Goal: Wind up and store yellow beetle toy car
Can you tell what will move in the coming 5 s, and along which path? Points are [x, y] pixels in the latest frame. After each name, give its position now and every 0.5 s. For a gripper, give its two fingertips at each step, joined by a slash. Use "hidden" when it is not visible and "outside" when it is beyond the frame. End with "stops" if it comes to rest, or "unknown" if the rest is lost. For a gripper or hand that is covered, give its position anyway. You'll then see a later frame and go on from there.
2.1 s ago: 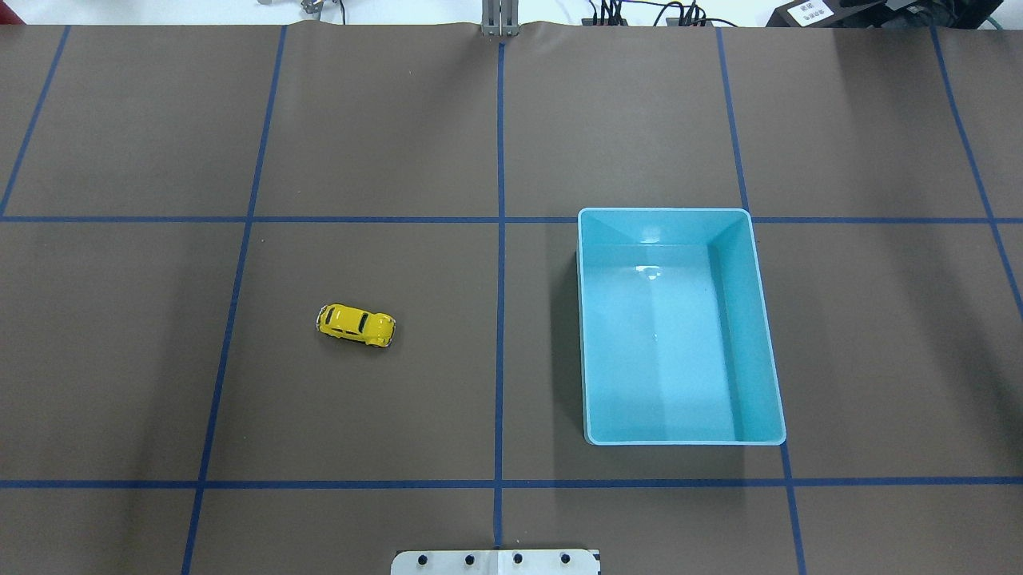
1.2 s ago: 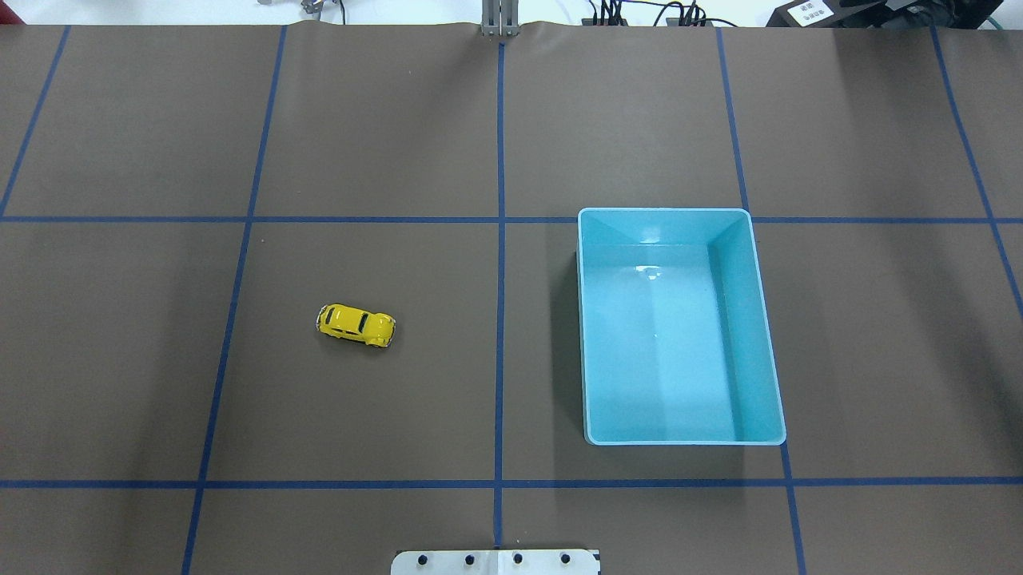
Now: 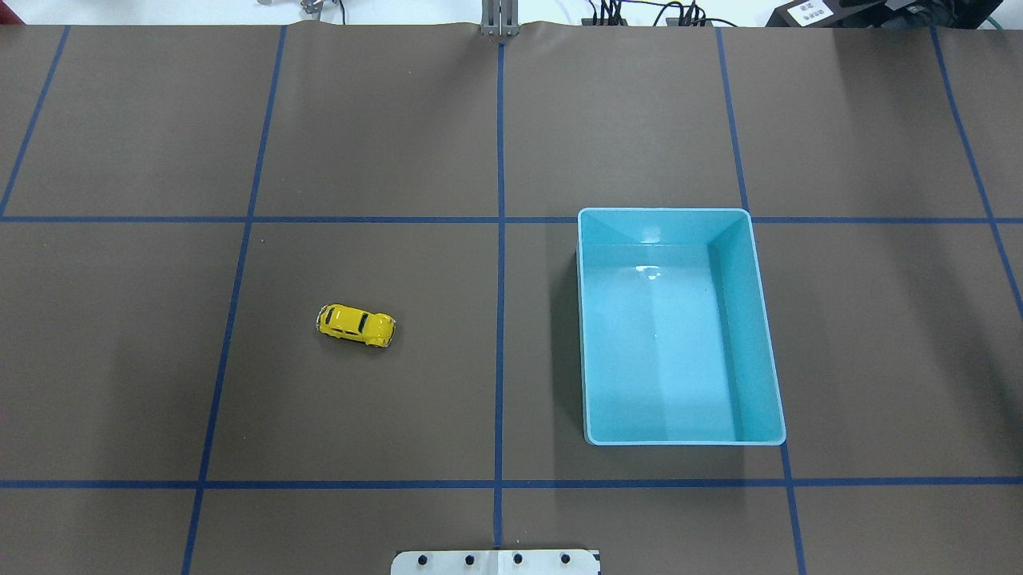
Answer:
robot's left gripper: outside [50, 186]/[91, 225] [211, 199]/[241, 252] [311, 262]/[325, 323] [345, 276]/[336, 339] [364, 282]/[357, 342] [378, 301]/[367, 358] [379, 303]/[362, 358] [386, 303]/[370, 355] [387, 309]/[375, 351] [390, 308]/[382, 339]

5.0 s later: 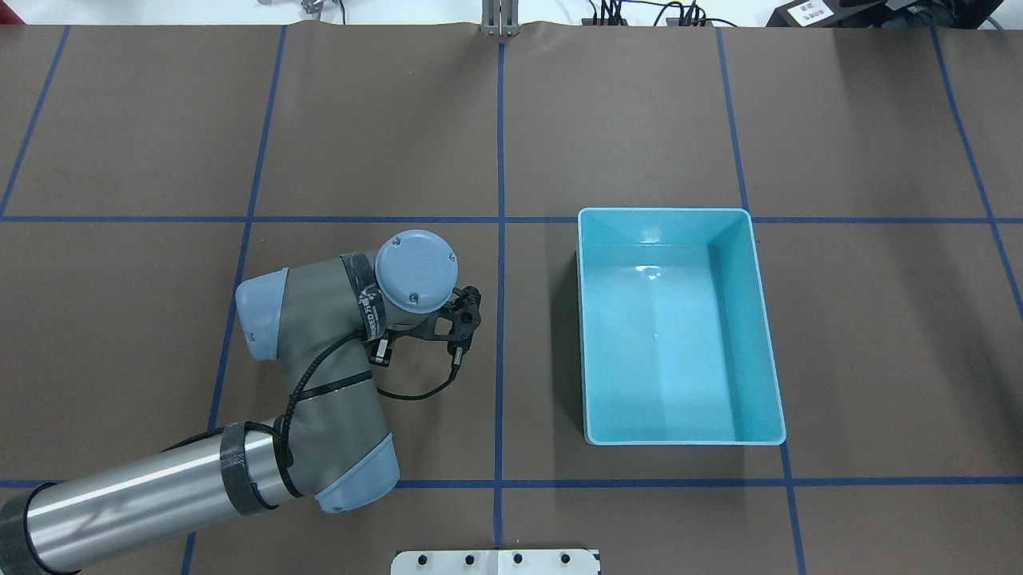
yellow beetle toy car: hidden [326, 281] [279, 246] [263, 240] [258, 240] [260, 242] [261, 245] [263, 249] [262, 253] stops
robot's left gripper: [390, 310]/[381, 340] [361, 270]/[358, 301] [300, 233]/[298, 263] [291, 228]/[285, 257] [284, 228]/[279, 257] [286, 228]/[282, 257] [283, 232]/[279, 260] [289, 235]/[284, 264] [291, 237]/[285, 265] [287, 247]/[281, 275] [286, 248]/[279, 276]

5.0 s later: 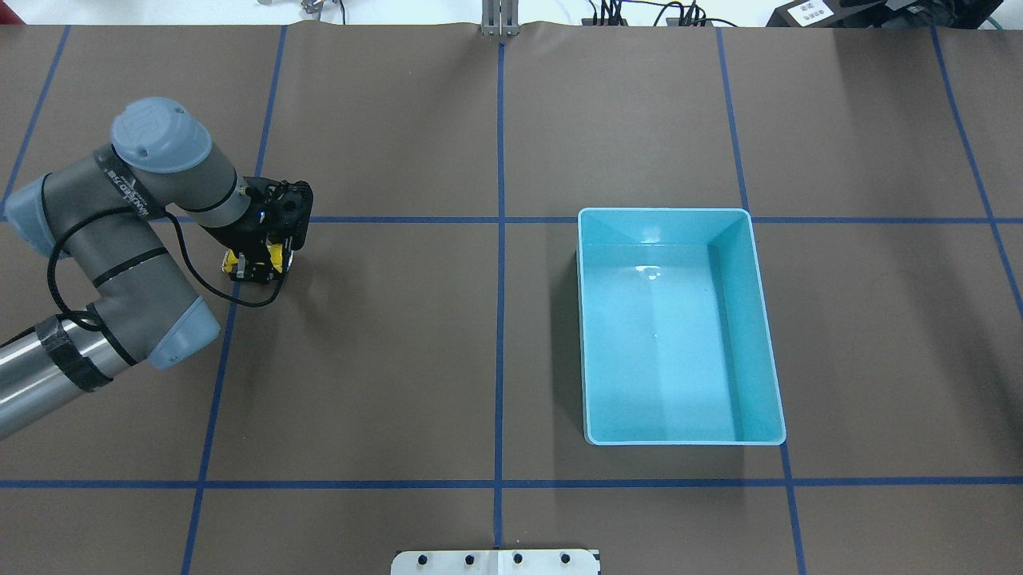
yellow beetle toy car: [257, 259] [250, 261] [236, 265] [226, 267] [214, 269] [204, 270] [197, 272] [190, 274] [185, 276] [185, 276] [328, 290]
robot's left gripper: [286, 248]/[280, 276] [280, 249]/[273, 277] [268, 254]/[261, 282] [257, 254]/[250, 282] [246, 255]/[239, 283] [236, 256]/[229, 284] [229, 260]/[222, 288] [223, 262]/[215, 291] [219, 264]/[212, 292] [218, 263]/[211, 292] [216, 248]/[203, 300]

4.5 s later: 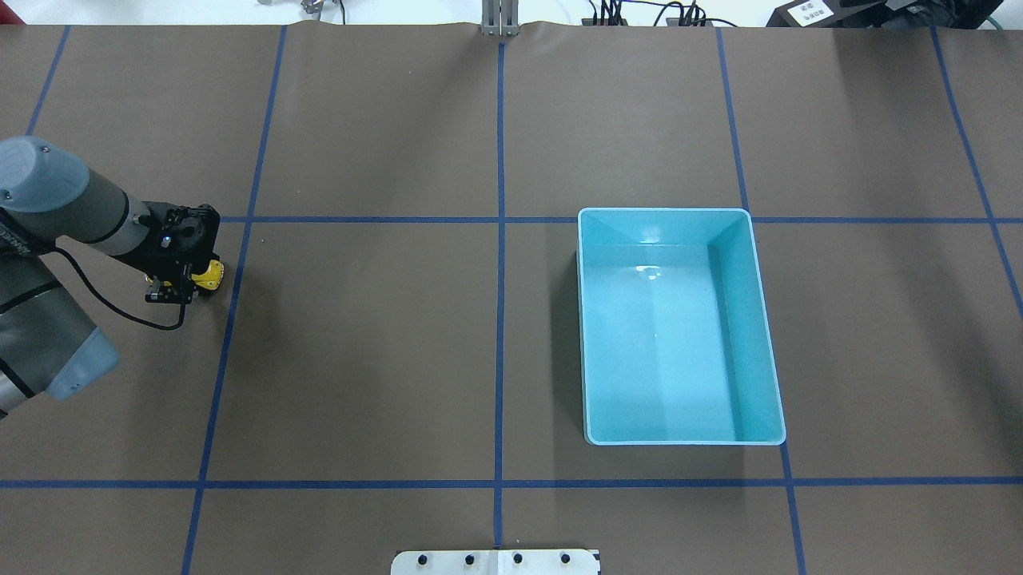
yellow beetle toy car: [185, 276] [341, 291] [491, 306] [527, 315] stops
robot's left gripper: [218, 261]/[210, 293] [216, 247]/[202, 300] [208, 241]/[195, 294] [158, 213]/[160, 265] [49, 185]/[81, 220] outside/[6, 204] outside outside outside outside outside

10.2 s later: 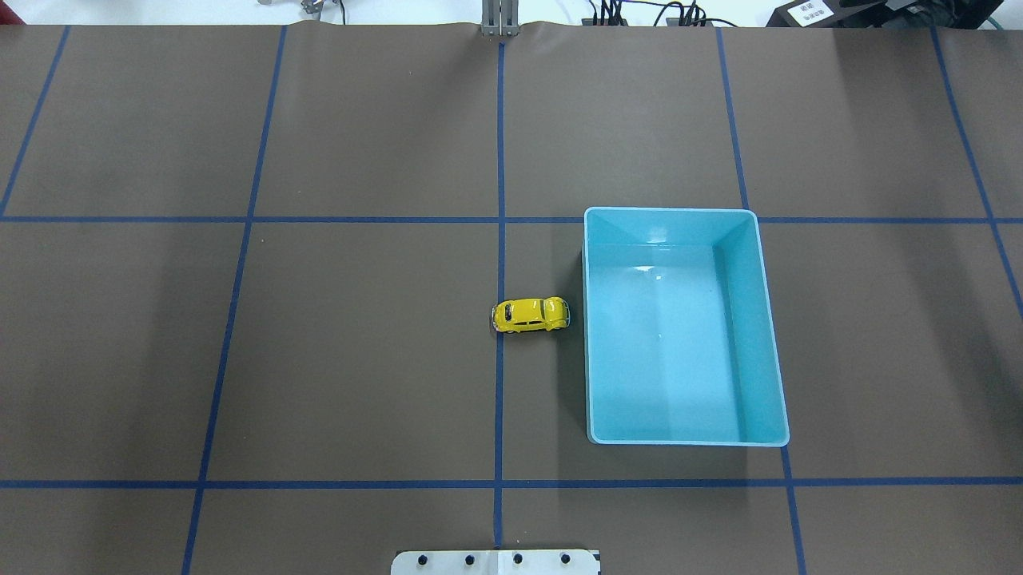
yellow beetle toy car: [531, 315] [531, 315] [531, 315] [531, 315] [531, 315] [531, 315] [531, 315] [531, 315] [531, 315] [515, 305] [481, 283]
robot's right gripper: outside [1021, 139]/outside [833, 107]/[899, 100] [612, 164]/[668, 128] [527, 268]/[554, 205] [517, 297]/[529, 237] [520, 333]/[527, 275] [524, 344]/[529, 286] [525, 340]/[529, 284] [528, 341]/[532, 288] [502, 325]/[505, 297]

